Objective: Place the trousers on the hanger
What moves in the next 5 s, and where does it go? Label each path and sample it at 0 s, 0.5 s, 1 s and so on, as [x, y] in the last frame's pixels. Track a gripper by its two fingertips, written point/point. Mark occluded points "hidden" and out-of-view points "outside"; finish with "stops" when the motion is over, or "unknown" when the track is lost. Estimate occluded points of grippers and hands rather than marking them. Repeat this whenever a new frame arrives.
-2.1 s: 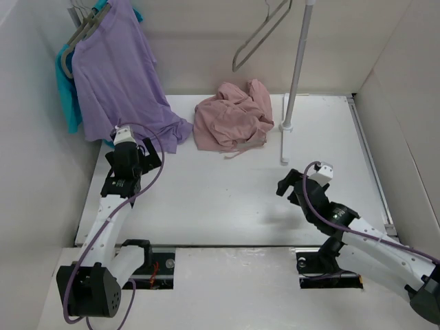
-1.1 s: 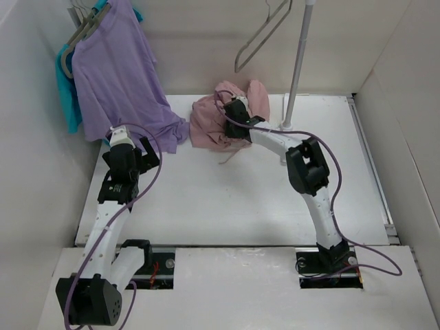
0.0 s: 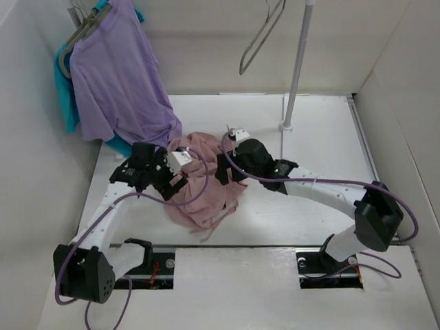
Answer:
pink trousers: [204, 182] [204, 173] [208, 139] [237, 158] [238, 160] [237, 159] [241, 167] [241, 166] [241, 165] [242, 145] [243, 148]
robot's left gripper: [164, 169]/[178, 190] [179, 188]/[180, 189] [154, 103]/[155, 105] [179, 179]/[180, 181] [183, 167]/[184, 168] [177, 160]/[179, 164] [163, 178]/[173, 192] [170, 179]/[182, 192] [185, 159]/[193, 164] [155, 131]/[156, 131] [119, 151]/[132, 157]
robot's right gripper: [216, 175]/[233, 168] [225, 180]/[225, 180] [270, 103]/[270, 103] [299, 156]/[299, 156] [310, 150]/[310, 150] [302, 160]/[321, 172] [305, 160]/[322, 174] [303, 163]/[309, 169] [318, 161]/[318, 161] [342, 126]/[342, 126] [341, 132]/[341, 132]

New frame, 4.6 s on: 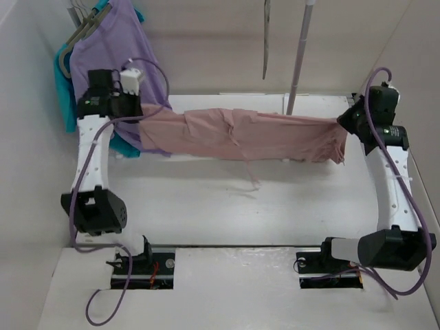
pink trousers: [241, 135] [243, 150] [244, 159] [242, 161] [240, 160] [233, 149] [235, 168] [236, 182] [234, 182] [234, 183] [237, 184]
robot's left gripper: [142, 117]/[143, 117] [119, 162]/[138, 171] [97, 200]/[120, 204] [111, 178]/[133, 181] [138, 179]/[140, 179] [80, 164]/[81, 164] [85, 201]/[87, 202] [88, 175]/[107, 183] [172, 151]/[185, 161] [204, 145]/[208, 148] [165, 153]/[172, 158]
robot's right gripper: [342, 118]/[342, 118] [339, 138]/[339, 138] [334, 151]/[334, 151] [335, 153]/[335, 153] [333, 156]/[333, 156] [347, 139]/[347, 139] [343, 180]/[343, 180] [355, 165]/[363, 189] [335, 154]/[348, 172] [334, 166]/[341, 174] [354, 167]/[354, 168]

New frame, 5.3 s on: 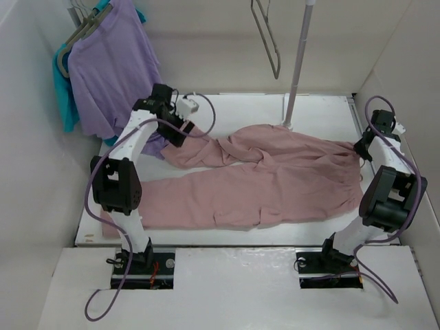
pink trousers: [244, 182] [244, 182] [244, 181] [244, 180] [244, 165] [238, 189] [241, 197] [241, 200] [238, 202] [238, 199] [237, 193]
robot's left gripper: [168, 135]/[181, 146] [184, 125]/[200, 131] [191, 127]/[194, 128] [184, 107]/[185, 108] [110, 81]/[112, 81] [127, 178]/[128, 178] [111, 208]/[112, 209] [101, 228]/[119, 237] [109, 203]/[127, 212] [135, 206]/[144, 211] [129, 171]/[142, 177]
robot's right gripper: [362, 155]/[363, 155] [357, 151]/[357, 151] [356, 152]/[357, 153] [365, 152]/[365, 152] [380, 146]/[380, 147] [371, 165]/[371, 166] [379, 170]/[379, 170] [380, 178]/[385, 202] [375, 157]/[387, 178] [330, 176]/[341, 188] [321, 169]/[332, 180]

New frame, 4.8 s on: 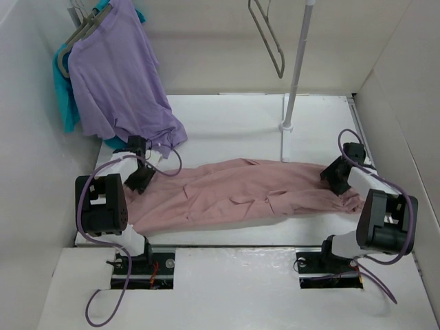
pink trousers: [237, 193] [237, 192] [237, 190] [236, 189] [236, 187] [236, 186] [236, 185] [235, 185] [248, 192] [245, 196] [253, 193]
robot's left gripper: [135, 190]/[140, 192] [111, 183]/[128, 186] [128, 187]/[134, 187] [124, 178]/[125, 178] [115, 156]/[121, 157] [118, 166]/[131, 166] [112, 167]/[127, 167] [111, 174]/[126, 176] [122, 178]/[136, 180] [153, 187]/[166, 194] [164, 187]/[165, 187]
robot's right gripper: [323, 178]/[333, 188] [328, 159]/[342, 173] [340, 169]/[353, 187] [341, 172]/[353, 190] [336, 179]/[349, 199] [344, 170]/[354, 193] [326, 194]/[333, 216] [330, 194]/[330, 194] [366, 161]/[366, 161] [319, 140]/[320, 140] [341, 149]/[341, 149]

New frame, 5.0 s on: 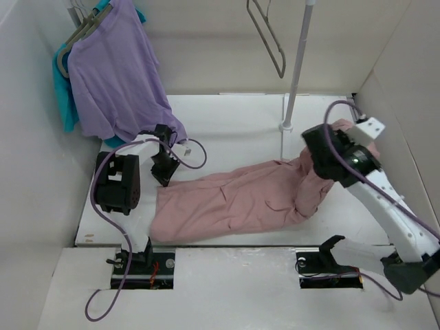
pink trousers: [253, 192] [285, 160] [237, 182] [237, 183] [235, 184] [235, 185] [234, 185] [234, 187] [234, 188] [232, 182] [231, 180]
robot's left gripper: [166, 186]/[167, 186] [182, 169]/[183, 170] [183, 169]/[183, 170] [178, 167]/[182, 169] [157, 149]/[170, 153] [151, 132]/[167, 140] [177, 126]/[188, 141] [205, 167]/[216, 184] [198, 180]/[199, 181] [196, 143]/[197, 145] [162, 174]/[170, 178]
robot's right gripper: [347, 147]/[347, 148] [365, 109]/[365, 109] [218, 164]/[218, 164] [196, 200]/[203, 196] [174, 222]/[185, 202] [166, 238]/[174, 214] [209, 203]/[227, 188] [269, 159]/[289, 164] [271, 172]/[277, 174] [281, 172]/[281, 172] [279, 170]/[289, 176]

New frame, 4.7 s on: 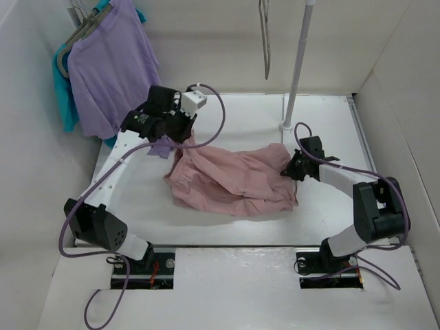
robot's left gripper: [188, 134]/[190, 135] [159, 190]/[172, 197] [153, 187]/[165, 193] [153, 191]/[165, 196] [158, 191]/[162, 193] [160, 191]/[161, 191] [160, 190]/[161, 191] [156, 171]/[158, 172] [155, 202]/[163, 213] [142, 174]/[158, 188] [153, 191]/[170, 199]
robot's right gripper: [282, 174]/[282, 174] [267, 165]/[285, 170] [234, 193]/[252, 184] [286, 165]/[308, 170] [232, 202]/[241, 194] [219, 205]/[227, 195] [218, 202]/[225, 193] [225, 190]/[225, 190] [230, 215]/[234, 209] [232, 189]/[249, 176] [279, 171]/[298, 176]

